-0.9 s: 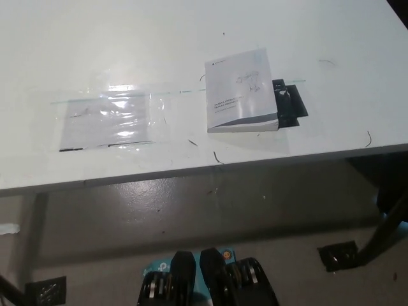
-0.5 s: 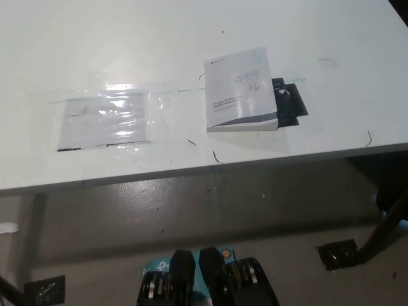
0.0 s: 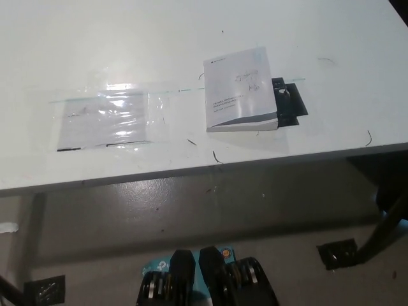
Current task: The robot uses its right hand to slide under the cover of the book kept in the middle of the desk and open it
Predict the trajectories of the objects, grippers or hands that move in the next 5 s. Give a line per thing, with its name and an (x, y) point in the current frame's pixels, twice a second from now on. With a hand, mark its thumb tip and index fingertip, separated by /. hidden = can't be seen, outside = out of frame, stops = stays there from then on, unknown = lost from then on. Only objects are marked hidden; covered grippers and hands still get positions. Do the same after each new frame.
white paperback book: (240, 91) (240, 91) (240, 91) (240, 91) (240, 91) (240, 91) (240, 88) (238, 85) (234, 84) (230, 84) (222, 86)
right black robot hand: outside outside (325, 99)/(380, 71) (296, 97)/(338, 68) (261, 114)/(309, 82) (236, 126)/(284, 86) (229, 118)/(271, 76) (219, 112)/(256, 69) (195, 109)/(223, 60) (175, 108)/(191, 61) (164, 123)/(167, 73)

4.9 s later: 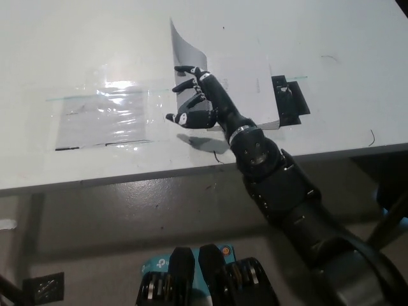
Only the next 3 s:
white paperback book: (224, 85) (211, 89) (217, 85) (227, 83) (238, 86) (240, 89) (240, 90)
right black robot hand: (167, 116)/(175, 68) (150, 149)/(136, 93) (149, 158)/(123, 107) (144, 138)/(115, 82) (143, 56)/(136, 11) (258, 38)/(290, 0) (368, 103)/(391, 69)

